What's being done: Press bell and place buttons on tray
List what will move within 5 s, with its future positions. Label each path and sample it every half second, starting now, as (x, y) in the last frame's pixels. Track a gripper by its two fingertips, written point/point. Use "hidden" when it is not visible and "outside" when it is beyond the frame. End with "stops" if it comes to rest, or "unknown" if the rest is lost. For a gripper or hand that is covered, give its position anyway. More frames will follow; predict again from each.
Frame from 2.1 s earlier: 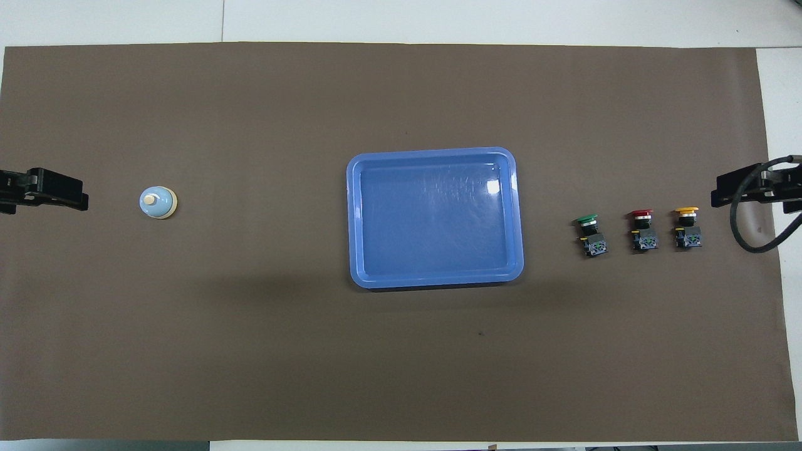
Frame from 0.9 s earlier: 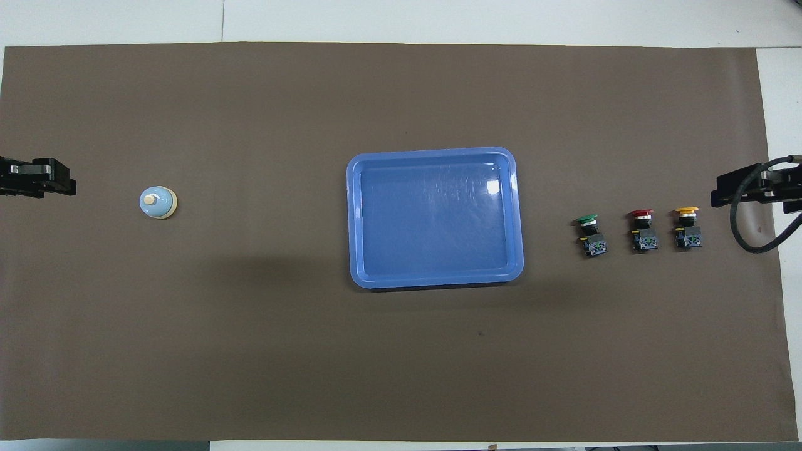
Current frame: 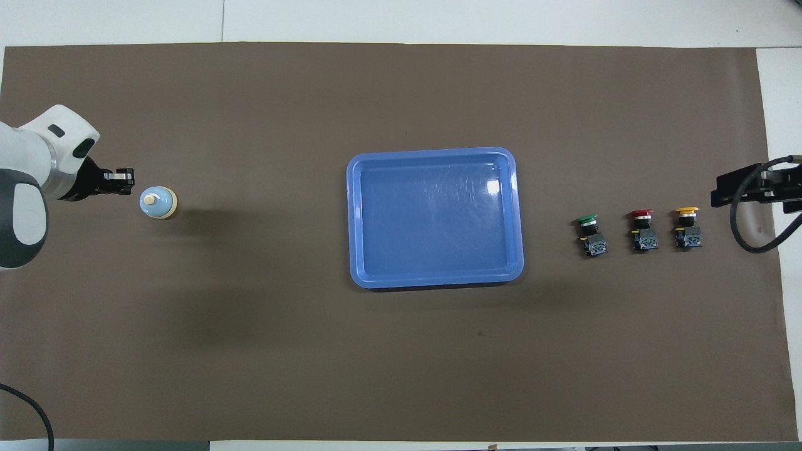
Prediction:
robot's left gripper: (120, 186)/(120, 186) (138, 196)/(137, 196) (147, 199)/(142, 199) (143, 186)/(97, 190) (103, 211)/(40, 216) (89, 227)/(21, 233) (90, 226)/(21, 230) (91, 220)/(23, 225) (94, 216)/(27, 220) (91, 214)/(23, 218) (84, 214)/(14, 219)
robot's right gripper: (786, 204)/(717, 198) (786, 204)/(717, 198) (786, 204)/(717, 198) (786, 204)/(717, 198) (786, 204)/(717, 198) (786, 204)/(717, 198) (786, 204)/(717, 198) (800, 204)/(732, 196) (795, 193)/(734, 182) (738, 194)/(688, 186) (731, 219)/(683, 218)

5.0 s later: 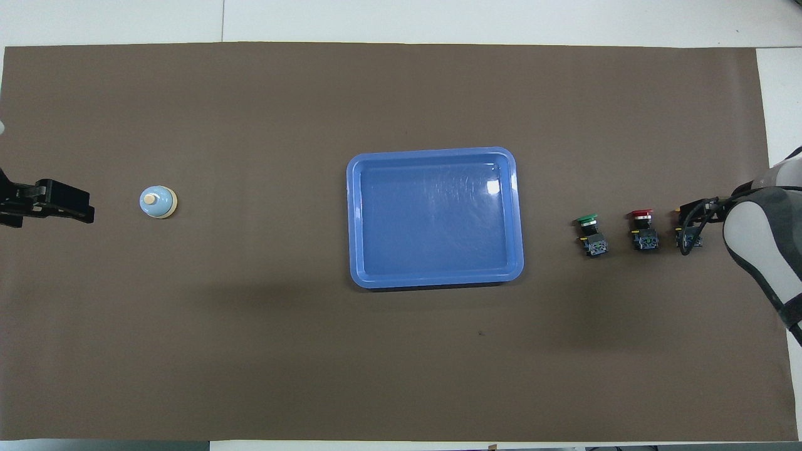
yellow-capped push button: (688, 228) (688, 228) (688, 228) (689, 224) (666, 200) (608, 172) (499, 187) hidden hidden hidden (480, 207)
robot's right gripper: (730, 220)/(683, 219) (724, 227)/(678, 230) (720, 234)/(676, 236) (706, 237)/(681, 238) (706, 208)/(685, 210) (617, 183)/(595, 184) (505, 201)/(484, 200) (491, 214)/(471, 212) (509, 212)/(474, 209) (629, 174)/(580, 172) (686, 206)/(639, 206)

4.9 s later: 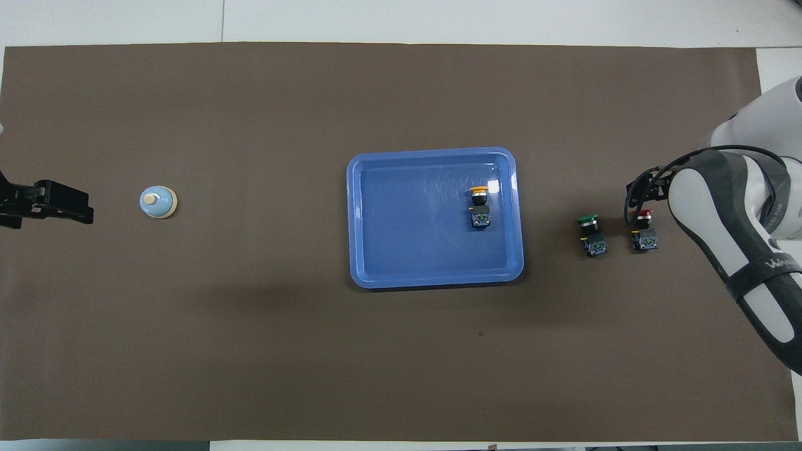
red-capped push button: (644, 231) (644, 231) (644, 231) (646, 225) (648, 217) hidden hidden hidden (441, 203) stops
robot's right gripper: (679, 201)/(631, 201) (675, 222)/(630, 222) (669, 225)/(625, 227) (655, 229)/(624, 232) (651, 201)/(629, 202) (514, 190)/(492, 192) (452, 192)/(432, 194) (448, 200)/(428, 201) (485, 190)/(438, 191) (595, 176)/(545, 178) (620, 203)/(578, 217)

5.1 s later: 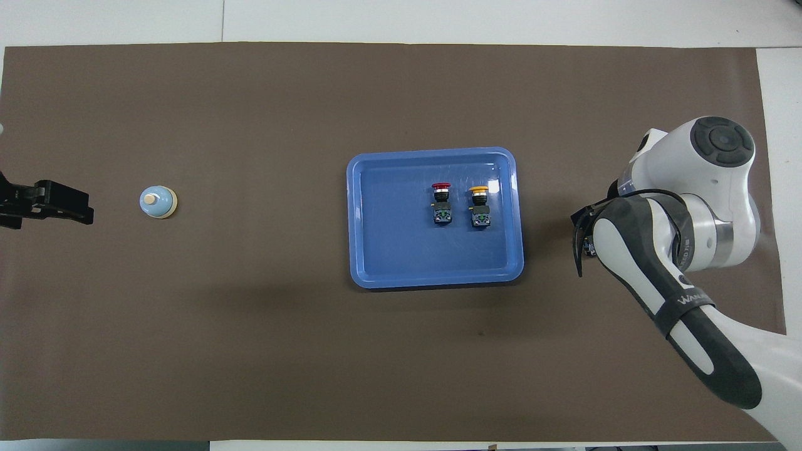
green-capped push button: (591, 236) (591, 236) (591, 236) (590, 236) hidden hidden hidden hidden (400, 204) stops
robot's right gripper: (621, 207)/(579, 222) (614, 218)/(572, 230) (609, 227)/(570, 237) (592, 229)/(574, 233) (550, 195)/(529, 195) (431, 197)/(411, 197) (404, 202)/(385, 202) (416, 201)/(384, 199) (504, 159)/(451, 160) (643, 157)/(581, 167) (740, 198)/(672, 201)

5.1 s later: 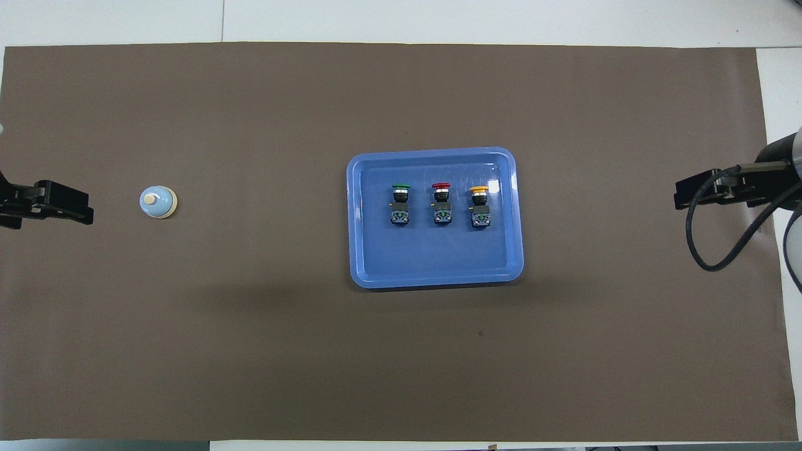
robot's left gripper: (82, 215)/(12, 220) (82, 215)/(12, 220) (84, 216)/(14, 220) (72, 200)/(31, 203) (57, 194)/(57, 194) (108, 184)/(107, 184) (138, 188)/(138, 188) (135, 185)/(134, 185) (91, 174)/(71, 175) (72, 196)/(5, 200) (60, 209)/outside
robot's right gripper: (747, 198)/(679, 200) (736, 201)/(671, 202) (742, 203)/(676, 201) (737, 207)/(672, 204) (738, 213)/(672, 209) stops

